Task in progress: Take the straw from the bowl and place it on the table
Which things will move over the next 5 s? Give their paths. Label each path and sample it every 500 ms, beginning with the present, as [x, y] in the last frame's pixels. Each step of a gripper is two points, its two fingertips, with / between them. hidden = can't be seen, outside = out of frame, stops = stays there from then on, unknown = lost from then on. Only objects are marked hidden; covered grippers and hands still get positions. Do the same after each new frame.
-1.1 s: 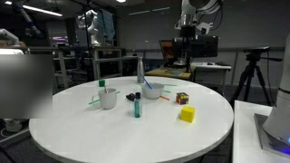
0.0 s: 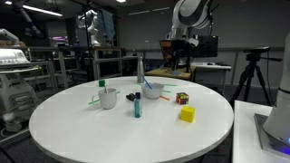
blue straw: [149, 85] [149, 85] [149, 85] [149, 85] [149, 85] [149, 85] [149, 85] [150, 84] [152, 81] [163, 75] [173, 73]
gripper: [175, 70]/[173, 72] [166, 73]/[163, 76] [156, 71]/[149, 73] [150, 71]/[141, 73] [149, 72]/[141, 75] [147, 74]/[138, 77] [144, 77]/[140, 78] [142, 78]/[142, 78] [143, 74]/[143, 74] [153, 66]/[153, 66] [165, 66]/[165, 66]

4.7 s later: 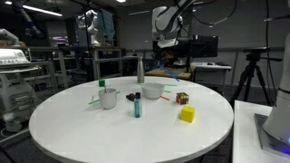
blue straw: [167, 72] [176, 74] [185, 75] [190, 75] [196, 76] [200, 77] [201, 80] [201, 83] [197, 85] [194, 87] [193, 90]
gripper: [157, 66]/[157, 66] [168, 66]/[168, 66] [174, 68]/[174, 69] [178, 71]/[178, 71] [182, 73]/[182, 73] [185, 75]/[185, 75] [187, 80]/[187, 80] [186, 83]/[186, 83] [182, 84]/[182, 84] [180, 87]/[180, 87] [180, 89]/[179, 89]

